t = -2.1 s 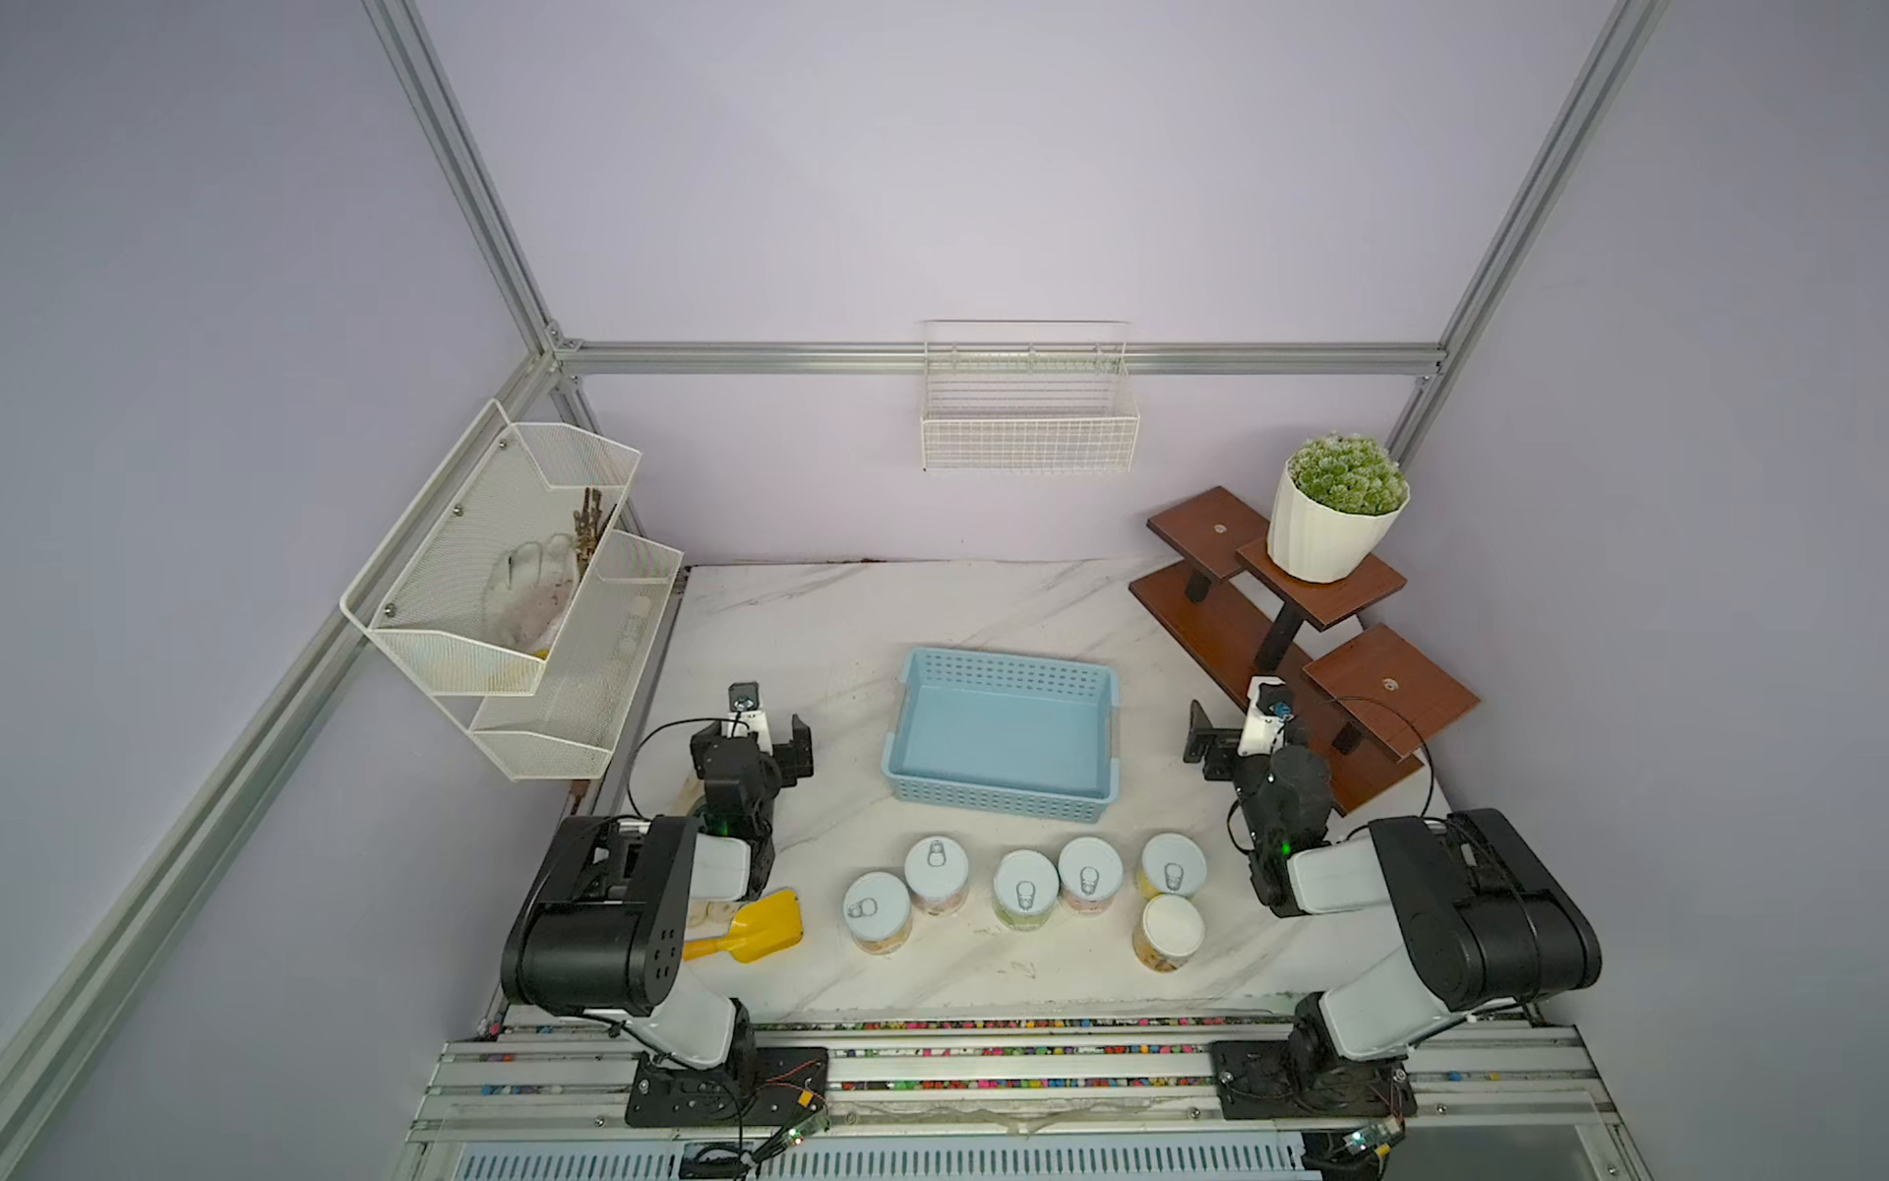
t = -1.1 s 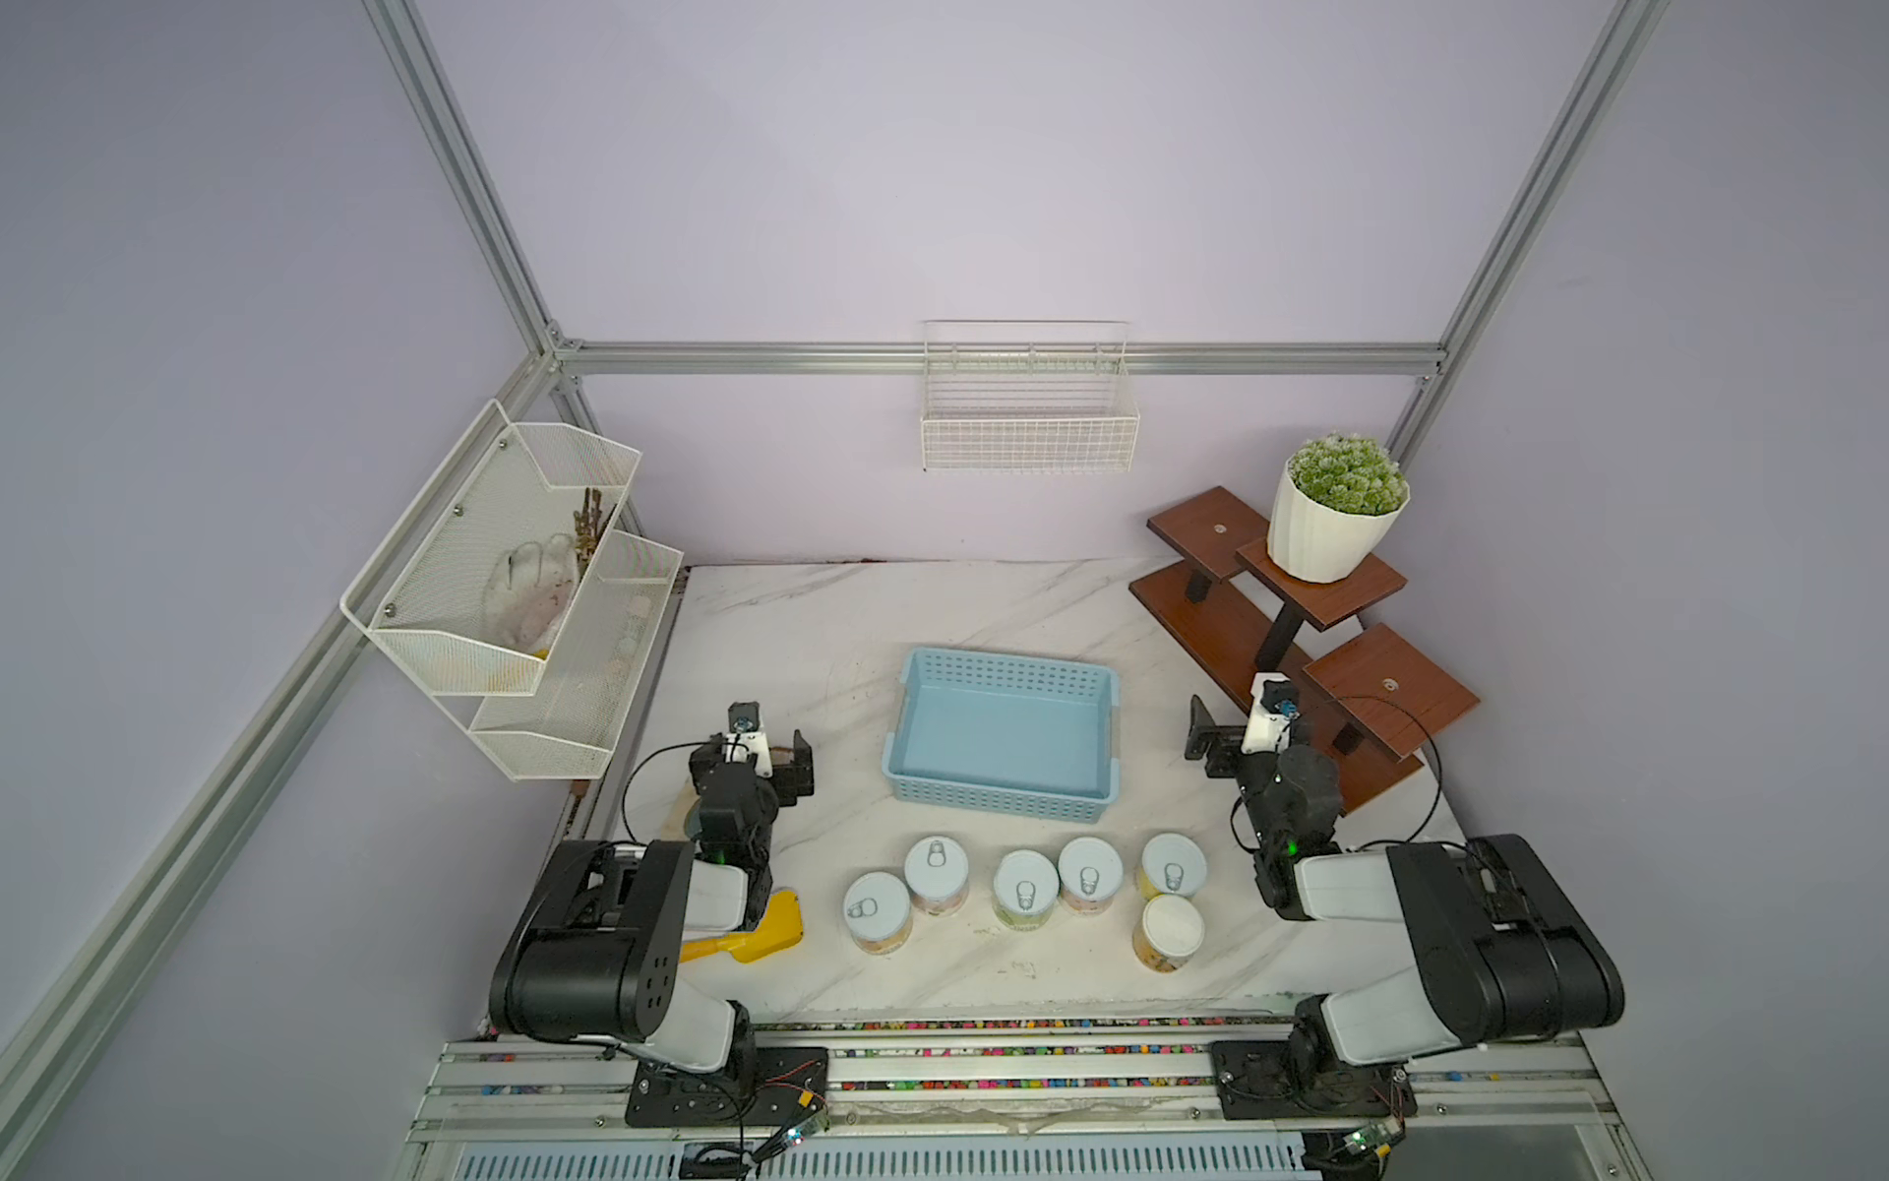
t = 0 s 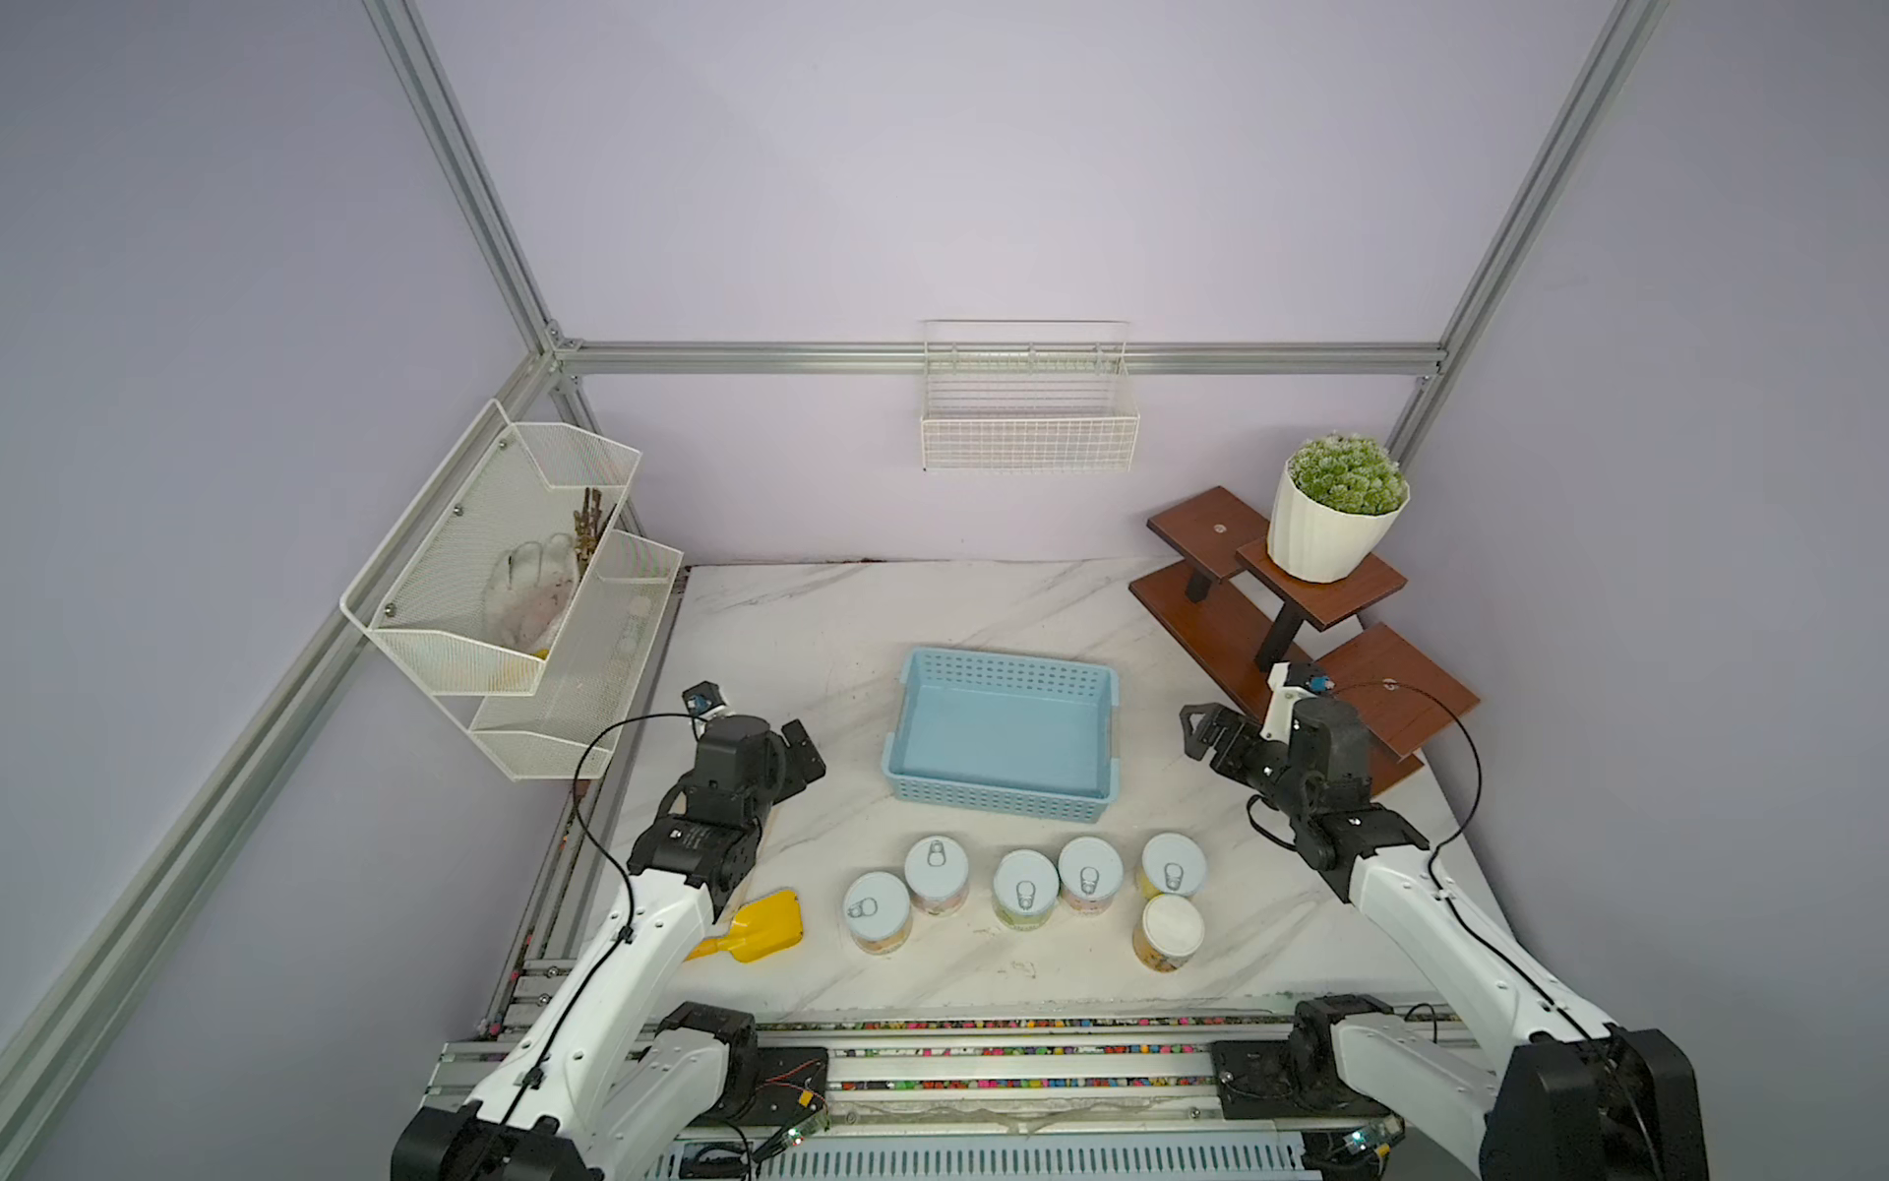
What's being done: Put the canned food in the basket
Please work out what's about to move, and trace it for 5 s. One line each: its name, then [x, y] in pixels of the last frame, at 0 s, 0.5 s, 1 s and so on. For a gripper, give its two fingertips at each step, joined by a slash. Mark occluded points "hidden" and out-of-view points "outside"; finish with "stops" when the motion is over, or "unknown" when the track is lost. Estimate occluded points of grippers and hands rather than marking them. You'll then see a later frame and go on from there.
orange can with white lid: [1169, 933] [1169, 933] [1169, 933] [1169, 933] [1169, 933] [1169, 933] [1169, 921] [1166, 876] [1144, 801] [1100, 732] [1062, 701]
robot's left gripper: [729, 767]/[802, 733] [846, 774]/[921, 770] [914, 811]/[988, 827] [919, 801]/[991, 815] [902, 794]/[970, 799] [892, 800]/[960, 805] [903, 807]/[968, 818] [937, 792]/[994, 812] [917, 767]/[981, 784] [929, 750]/[992, 766] [911, 725]/[975, 733]
robot's right gripper: [1185, 710]/[1242, 736] [1150, 770]/[1213, 793] [1145, 831]/[1220, 852] [1133, 896]/[1217, 902] [1133, 923]/[1207, 927] [1137, 927]/[1203, 931] [1147, 925]/[1209, 929] [1146, 870]/[1206, 874] [1113, 799]/[1175, 796] [1061, 711]/[1118, 710] [1032, 688]/[1084, 686]

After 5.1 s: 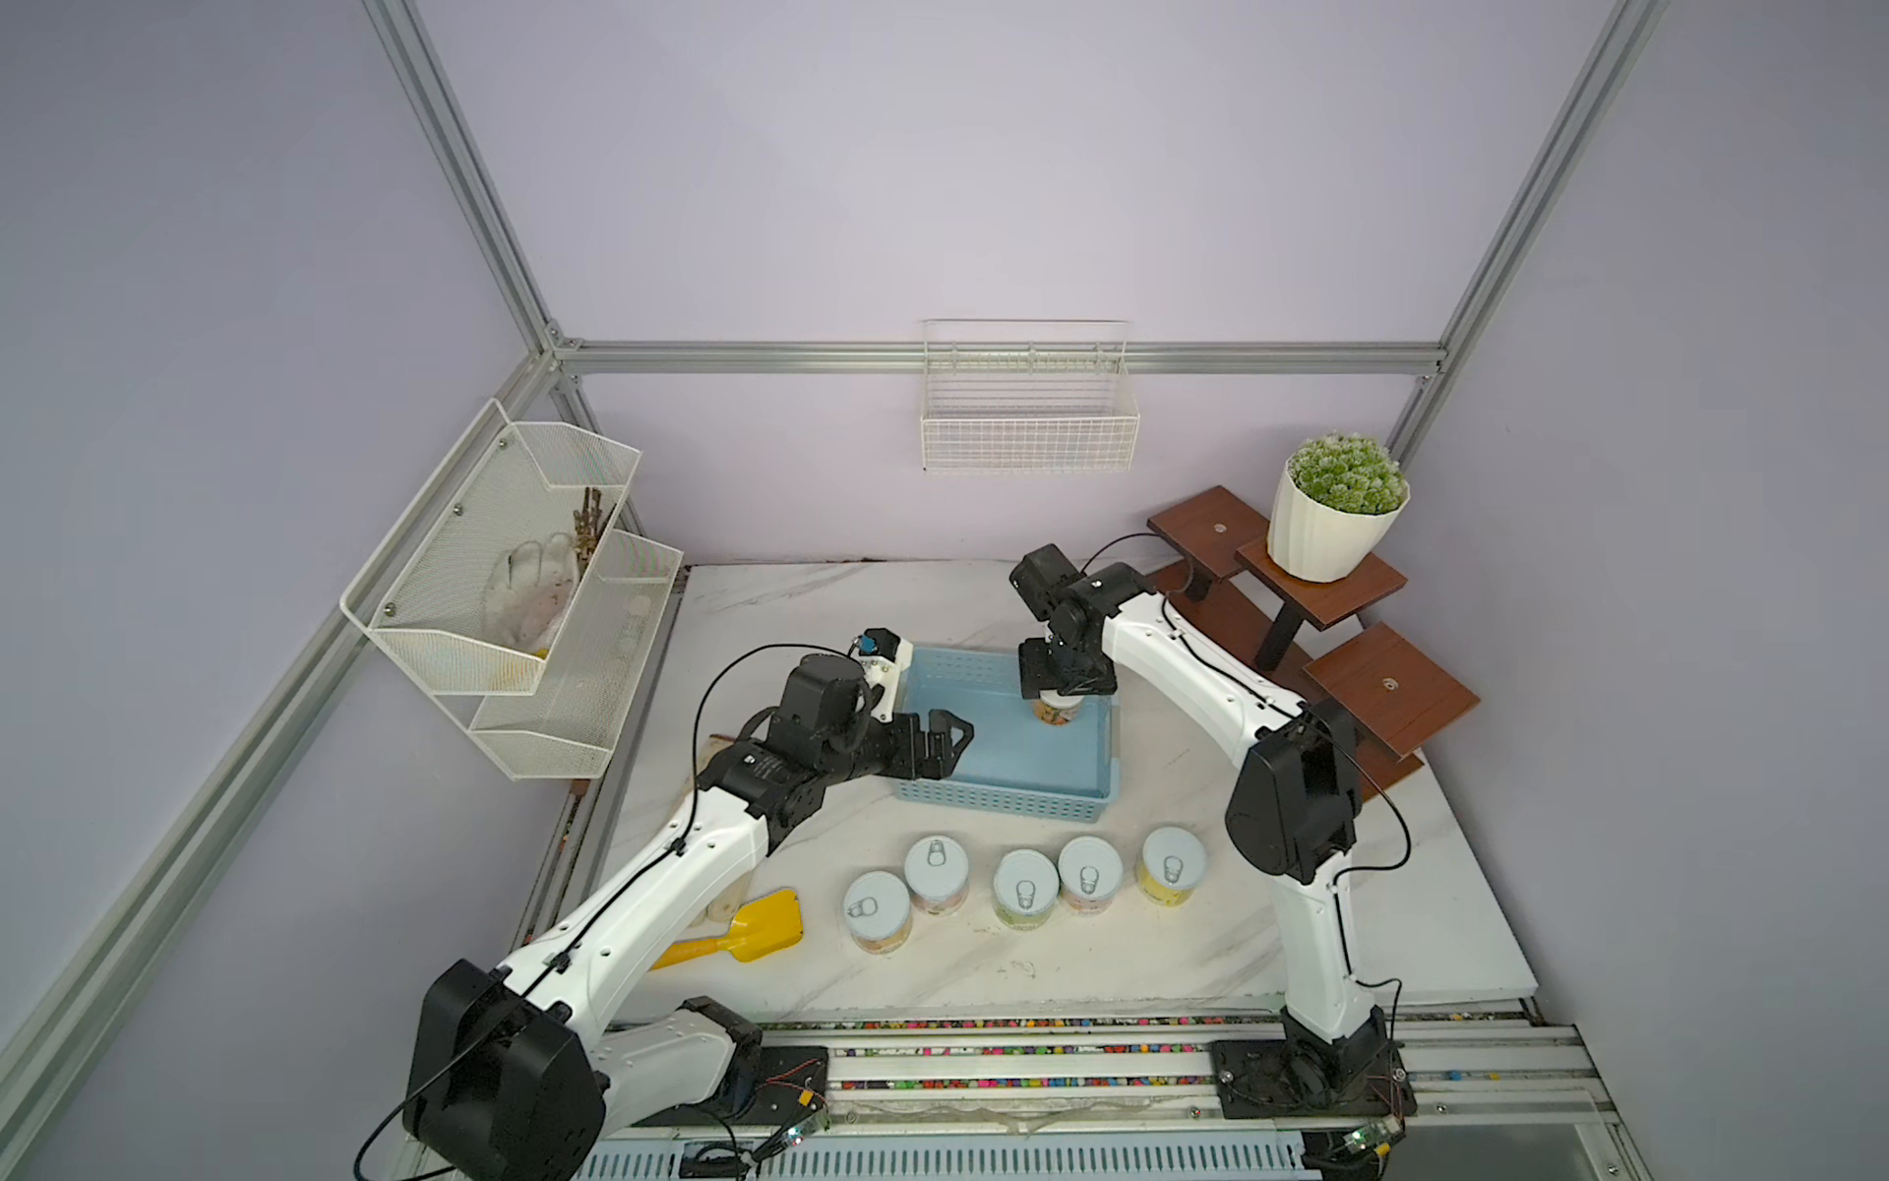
robot's left gripper: [907, 726]/[972, 732] [896, 733]/[962, 734] [901, 746]/[965, 748] [899, 753]/[963, 756] [882, 760]/[950, 763] [873, 784]/[952, 805] [858, 831]/[942, 852] [832, 892]/[916, 899] [832, 910]/[915, 918] [847, 910]/[920, 918] [852, 910]/[916, 917]
robot's right gripper: [1031, 689]/[1082, 687] [1039, 697]/[1088, 696] [1045, 702]/[1093, 702] [1044, 705]/[1093, 705] [1038, 707]/[1099, 707] [1054, 688]/[1121, 691] [1023, 793]/[1071, 773] [1027, 835]/[1065, 807] [1040, 847]/[1071, 811] [1045, 865]/[1072, 825] [1046, 866]/[1073, 826]

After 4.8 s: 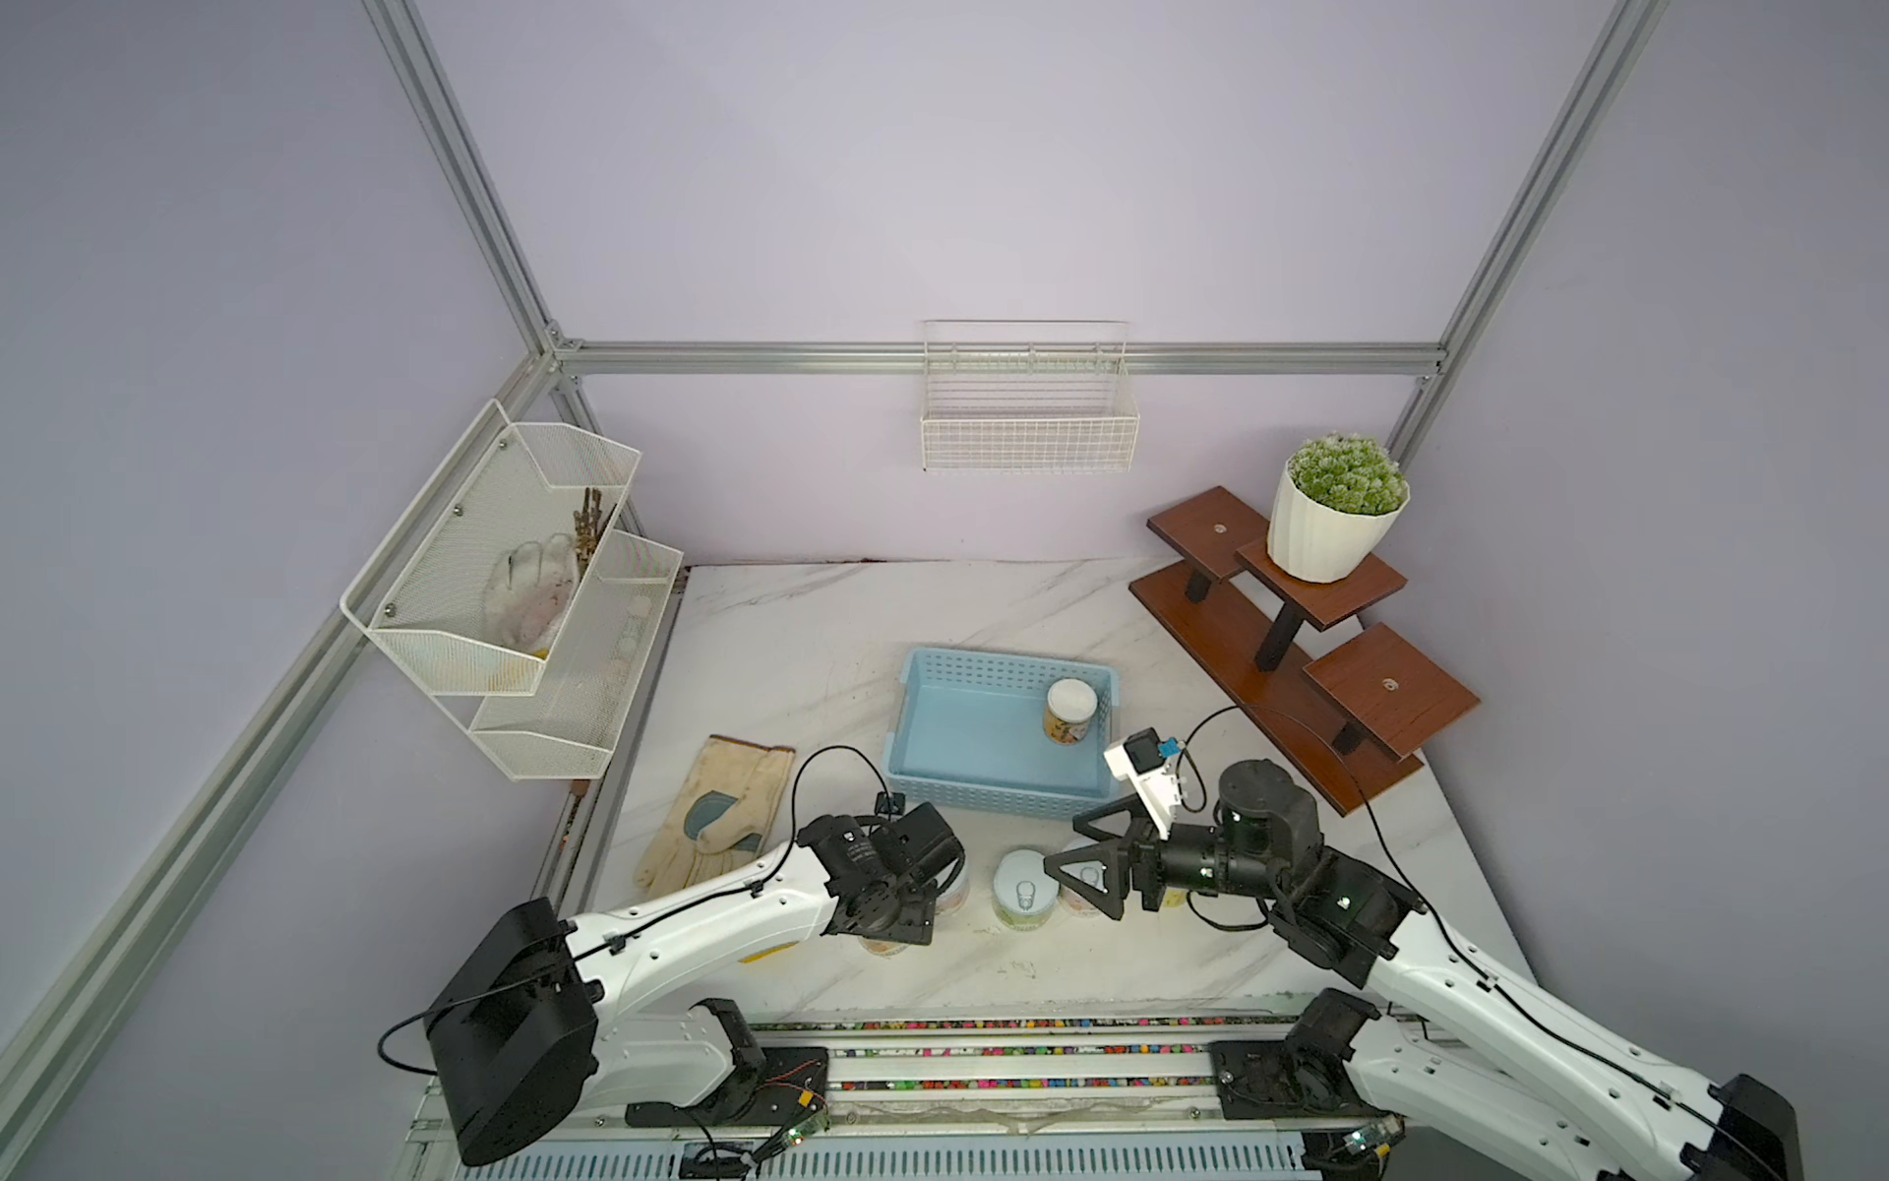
orange pull-tab can: [877, 912] [874, 912] hidden hidden [998, 716] [1009, 702] stops
robot's left gripper: [852, 910]/[917, 917] [843, 911]/[907, 917] [852, 838]/[918, 846] [921, 740]/[982, 755] [975, 700]/[1029, 718] [988, 684]/[1039, 702] [990, 679]/[1039, 696] [989, 686]/[1038, 703] [988, 675]/[1047, 695] [980, 677]/[1043, 698] [962, 666]/[1034, 687]
robot's right gripper: [1046, 867]/[1072, 827] [1047, 858]/[1077, 820] [1054, 849]/[1086, 810] [1072, 799]/[1107, 775] [1094, 758]/[1144, 743] [1099, 750]/[1156, 739] [1098, 751]/[1155, 738] [1098, 752]/[1155, 739] [1098, 753]/[1156, 740] [1095, 759]/[1151, 746] [1085, 762]/[1140, 747]

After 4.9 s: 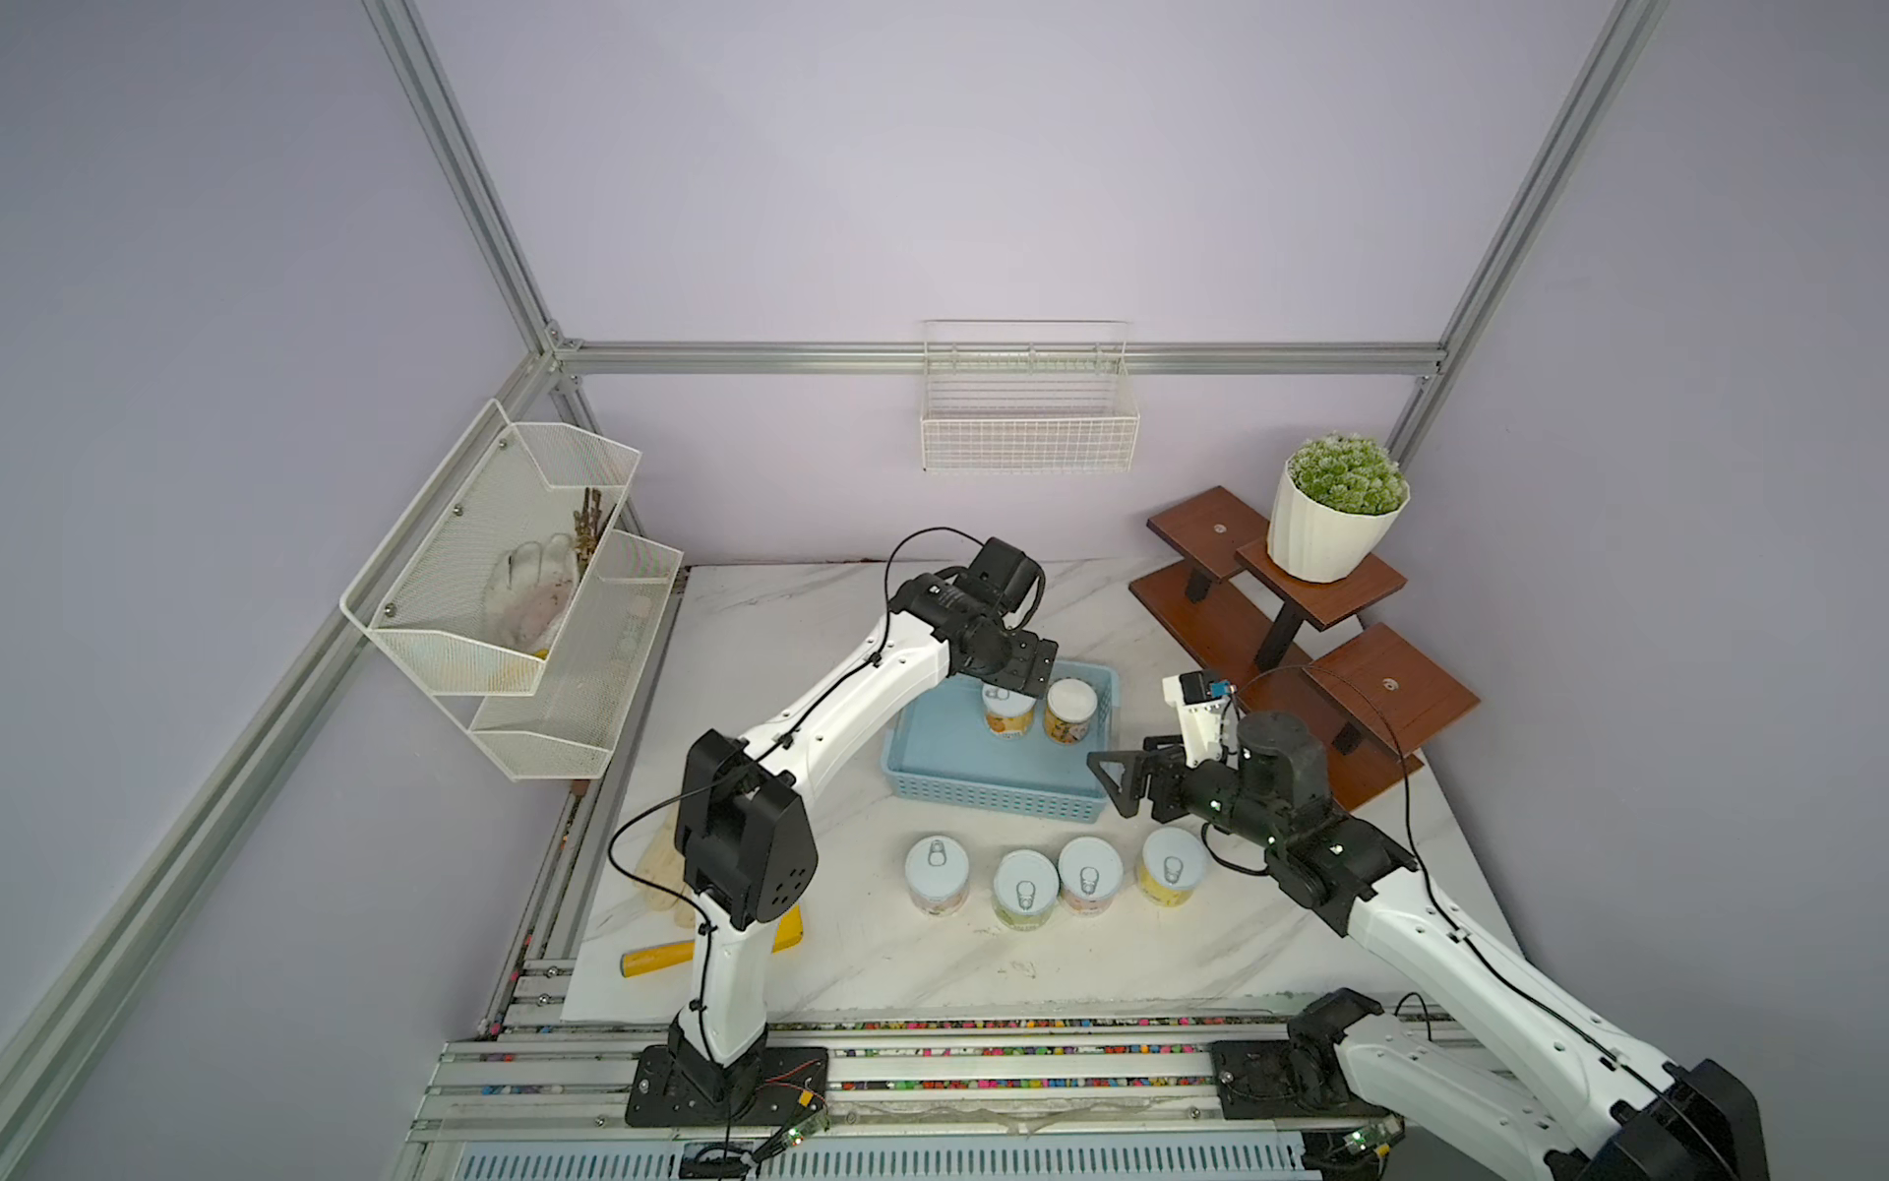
robot's left gripper: [971, 654]/[1043, 675] [914, 739]/[988, 759] [877, 810]/[953, 826] [887, 846]/[961, 860] [896, 858]/[969, 875] [909, 856]/[980, 875] [910, 863]/[975, 882] [912, 864]/[971, 882] [900, 861]/[958, 880] [901, 806]/[963, 824] [916, 747]/[975, 767]
robot's right gripper: [1089, 759]/[1143, 744] [1036, 777]/[1091, 753] [983, 825]/[1044, 788] [994, 890]/[1053, 844] [1013, 915]/[1068, 868] [1022, 916]/[1076, 871] [1022, 916]/[1077, 873] [1021, 916]/[1075, 874] [1014, 909]/[1067, 869] [1008, 881]/[1059, 839] [1039, 818]/[1092, 789]

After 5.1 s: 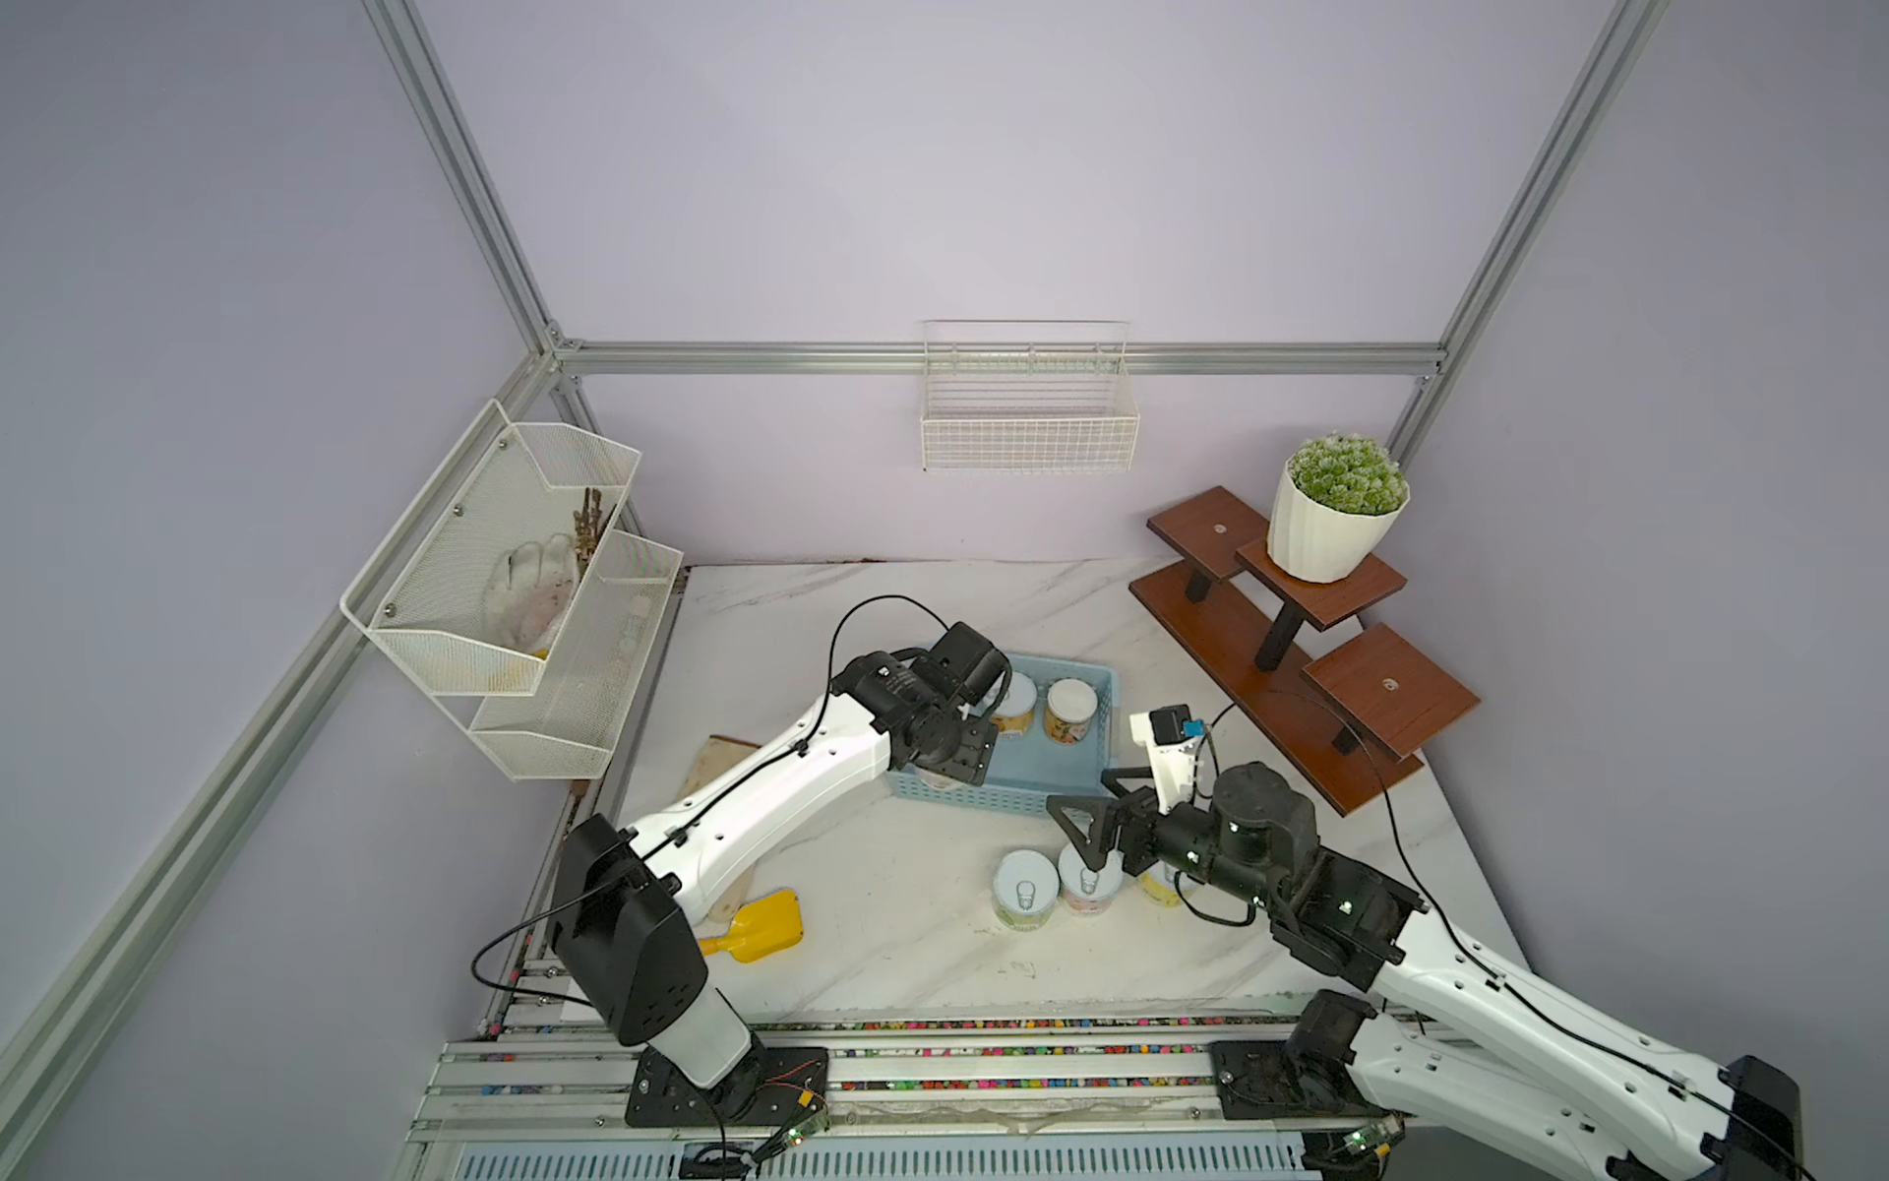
robot's left gripper: [918, 737]/[977, 756] [931, 702]/[985, 721] [935, 684]/[986, 701] [928, 673]/[977, 690] [932, 680]/[979, 696] [932, 679]/[979, 696] [931, 678]/[980, 695] [928, 672]/[981, 690] [926, 653]/[985, 671] [911, 672]/[981, 688] [919, 757]/[988, 784]
robot's right gripper: [1047, 804]/[1099, 778] [1058, 765]/[1104, 746] [1071, 747]/[1117, 732] [1071, 755]/[1117, 733] [1070, 764]/[1113, 741] [1070, 764]/[1113, 742] [1070, 770]/[1114, 748] [1070, 771]/[1114, 748] [1071, 780]/[1115, 758] [1023, 817]/[1070, 783] [1074, 845]/[1143, 823]

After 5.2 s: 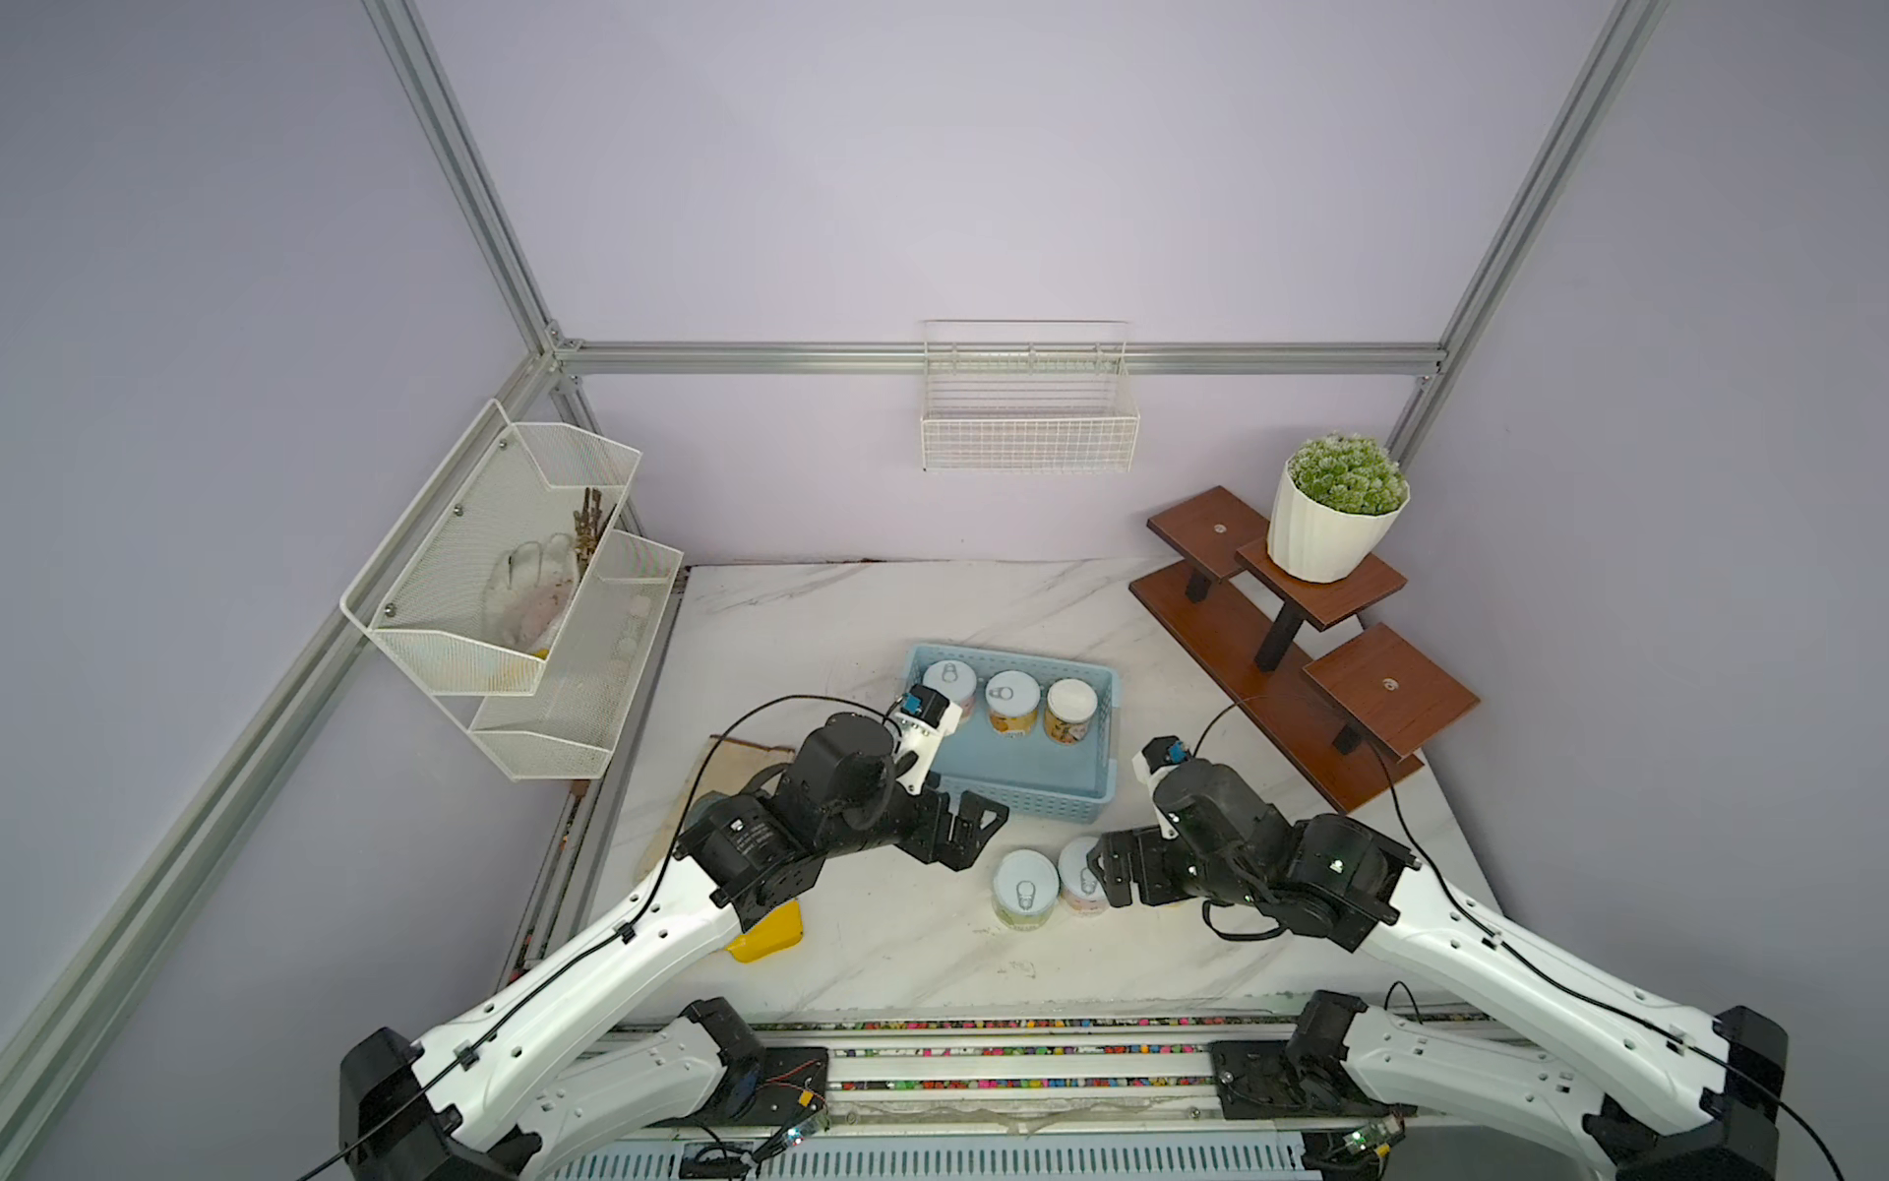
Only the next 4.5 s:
yellow pull-tab can: hidden hidden [1169, 868] [1169, 868] [1169, 868] [1172, 868] [1175, 840] [1134, 775] [1085, 758] [1064, 750]
robot's left gripper: [941, 782]/[1007, 814] [994, 809]/[1052, 857] [1008, 824]/[1062, 879] [996, 826]/[1052, 880] [999, 830]/[1056, 883] [1003, 830]/[1060, 882] [992, 817]/[1053, 865] [953, 768]/[1014, 804] [947, 766]/[1005, 803] [943, 780]/[1000, 818]
robot's right gripper: [1088, 860]/[1164, 848] [1136, 841]/[1218, 851] [1130, 853]/[1211, 858] [1135, 858]/[1215, 865] [1138, 859]/[1206, 868] [1139, 865]/[1203, 875] [1155, 838]/[1220, 847] [1105, 771]/[1170, 776] [1045, 748]/[1108, 753] [1034, 743]/[1095, 749]

